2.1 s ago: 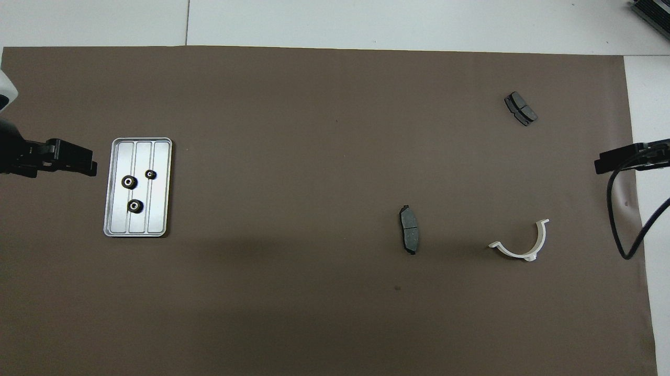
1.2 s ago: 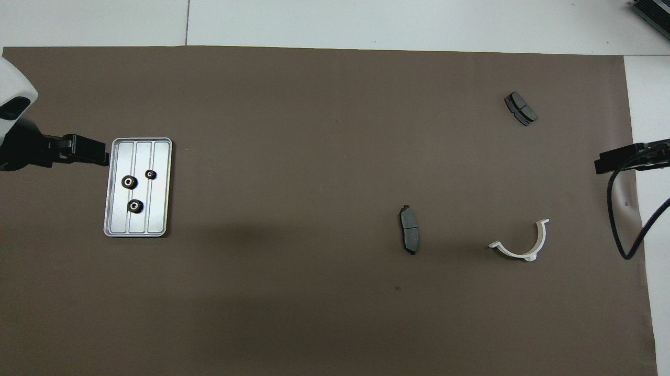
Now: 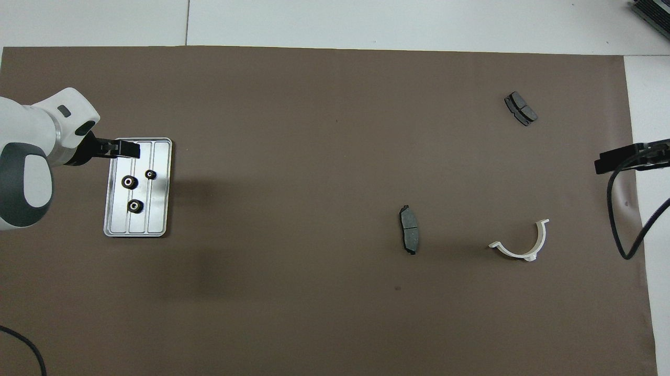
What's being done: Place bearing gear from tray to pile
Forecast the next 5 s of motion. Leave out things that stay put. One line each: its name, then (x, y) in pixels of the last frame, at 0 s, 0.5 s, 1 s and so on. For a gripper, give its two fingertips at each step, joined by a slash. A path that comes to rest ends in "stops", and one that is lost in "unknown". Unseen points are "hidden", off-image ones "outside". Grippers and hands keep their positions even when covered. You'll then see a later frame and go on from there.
small black bearing gear: (151, 174) (151, 174) (151, 174) (151, 174) (151, 174) (148, 167) (205, 162) hidden hidden hidden (350, 166)
robot's left gripper: (134, 152)/(93, 150) (143, 164)/(117, 163) (152, 171)/(133, 169) (156, 169)/(138, 167) (155, 170)/(142, 169) (151, 166)/(142, 165) (198, 155)/(188, 155) (316, 171)/(307, 173) (353, 157)/(344, 161) (347, 141)/(324, 152) (244, 124)/(205, 140)
robot's right gripper: (658, 161)/(600, 166) (658, 161)/(600, 166) (659, 161)/(602, 166) (659, 161)/(601, 166) (660, 161)/(602, 166) (659, 162)/(602, 166) (645, 163)/(588, 167) (635, 165)/(579, 170) (623, 157)/(569, 162) (573, 148)/(521, 150) (482, 142)/(435, 144)

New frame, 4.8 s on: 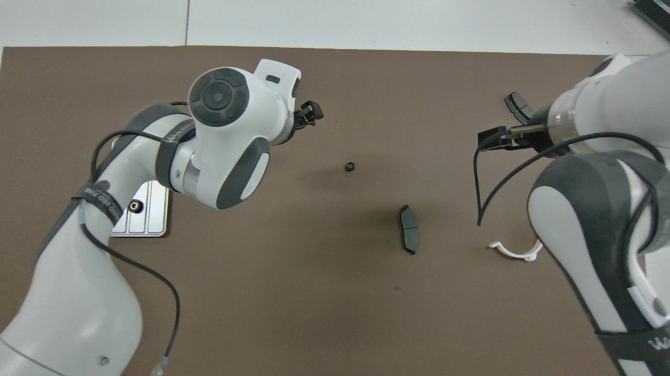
black bearing gear: (135, 206) (135, 206) (135, 206) (135, 206) (135, 206) (136, 206) (135, 177) (162, 161) (222, 154) hidden hidden
robot's left gripper: (310, 120)/(274, 139) (180, 142)/(140, 155) (137, 176)/(101, 189) (142, 201)/(124, 208) (143, 201)/(125, 207) (142, 202)/(129, 206) (136, 174)/(121, 178) (169, 162)/(153, 166) (216, 144)/(201, 149) (329, 170)/(316, 176) (352, 170)/(340, 175)
robot's right gripper: (534, 142)/(485, 145) (436, 135)/(392, 137) (378, 146)/(340, 148) (360, 150)/(325, 152) (368, 152)/(340, 153) (362, 157)/(343, 158) (364, 165)/(347, 166) (359, 166)/(350, 166) (394, 142)/(384, 142) (467, 131)/(458, 131) (533, 137)/(524, 137)

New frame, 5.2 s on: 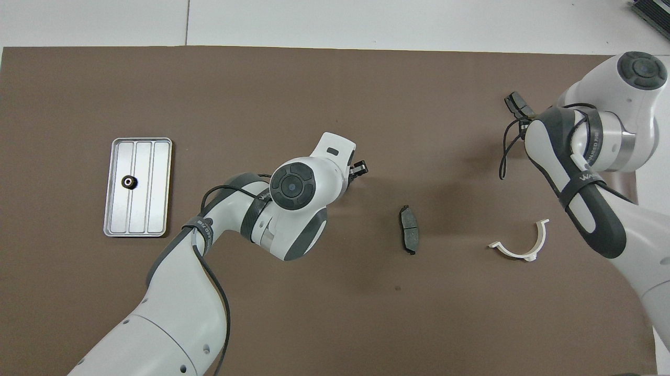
black bearing gear: (129, 182) (129, 182) (129, 182) (129, 182) (129, 182) (129, 182) (129, 181) (131, 171) (154, 153) hidden hidden
robot's left gripper: (353, 171)/(339, 177) (321, 144)/(289, 165) (192, 121)/(162, 149) (132, 152)/(97, 169) (140, 171)/(115, 182) (139, 172)/(115, 183) (138, 174)/(120, 181) (130, 162)/(117, 167) (174, 146)/(160, 151) (312, 173)/(298, 178) (348, 170)/(335, 175)
robot's right gripper: (537, 138)/(526, 139) (544, 134)/(511, 133) (463, 116)/(429, 115) (396, 138)/(361, 139) (365, 166)/(332, 169) (357, 182)/(328, 185) (355, 176)/(335, 178) (357, 169)/(344, 170) (389, 144)/(376, 144) (462, 121)/(449, 121) (495, 118)/(481, 119)

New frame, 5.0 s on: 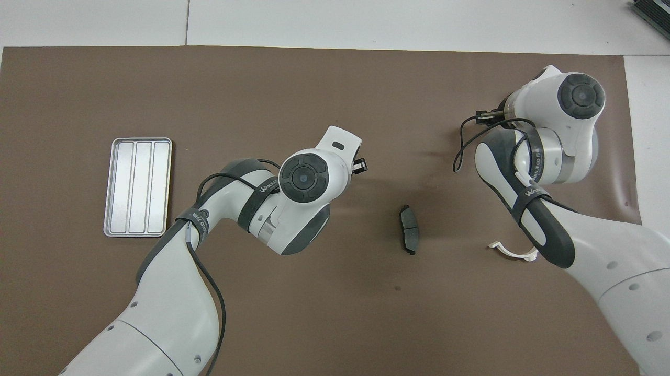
robot's left gripper: (347, 169)/(335, 174) (348, 161)/(316, 174) (268, 130)/(228, 144) (190, 152)/(145, 145) (137, 167)/(86, 157) (118, 178)/(61, 176) (115, 181)/(58, 181) (101, 178)/(43, 179) (108, 183)/(51, 184) (99, 184)/(41, 184) (101, 185)/(43, 186)
robot's right gripper: (498, 118)/(484, 119) (505, 117)/(481, 119) (460, 111)/(428, 112) (374, 138)/(342, 139) (360, 157)/(335, 158) (352, 170)/(329, 172) (350, 173)/(332, 175) (348, 174)/(335, 175) (357, 168)/(344, 168) (435, 139)/(422, 139) (482, 142)/(468, 141)

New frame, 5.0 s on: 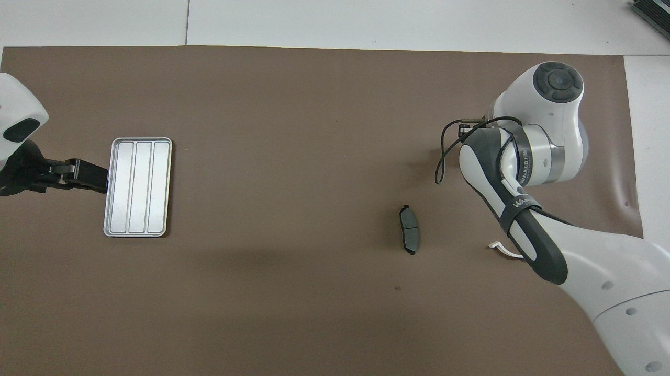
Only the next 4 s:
robot's left gripper: (101, 185)/(43, 186) (96, 185)/(38, 186) (96, 185)/(38, 186) (96, 185)/(38, 186) (96, 185)/(38, 186) (96, 185)/(38, 186) (96, 185)/(38, 186) (96, 185)/(38, 187) (80, 181)/(21, 185)
robot's right gripper: (483, 144)/(469, 143) (495, 148)/(469, 145) (544, 143)/(501, 136) (599, 150)/(550, 145) (622, 173)/(570, 169) (644, 177)/(590, 173) (664, 186)/(611, 182) outside/(631, 179) outside/(632, 178)

